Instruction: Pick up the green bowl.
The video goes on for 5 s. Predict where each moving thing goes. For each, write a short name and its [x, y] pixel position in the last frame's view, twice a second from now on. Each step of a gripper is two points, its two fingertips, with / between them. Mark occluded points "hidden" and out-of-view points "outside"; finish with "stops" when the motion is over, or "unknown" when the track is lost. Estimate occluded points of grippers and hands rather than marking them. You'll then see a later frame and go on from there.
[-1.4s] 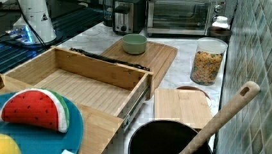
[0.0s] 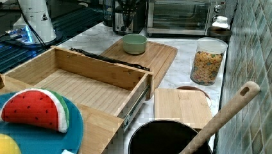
green bowl: [134, 44] [134, 44] [134, 44] [134, 44] [134, 44] [134, 44] [134, 44] [134, 44] [135, 43] [135, 42] [136, 24]
black robot gripper: [127, 28]/[129, 28] [119, 34]/[136, 33] [118, 35]/[137, 34] [117, 36]/[138, 35] [117, 38]/[138, 37] [116, 41]/[137, 40] [116, 47]/[136, 44] [117, 47]/[132, 44] [119, 47]/[129, 45] [121, 46]/[125, 45] [122, 26]/[125, 26]

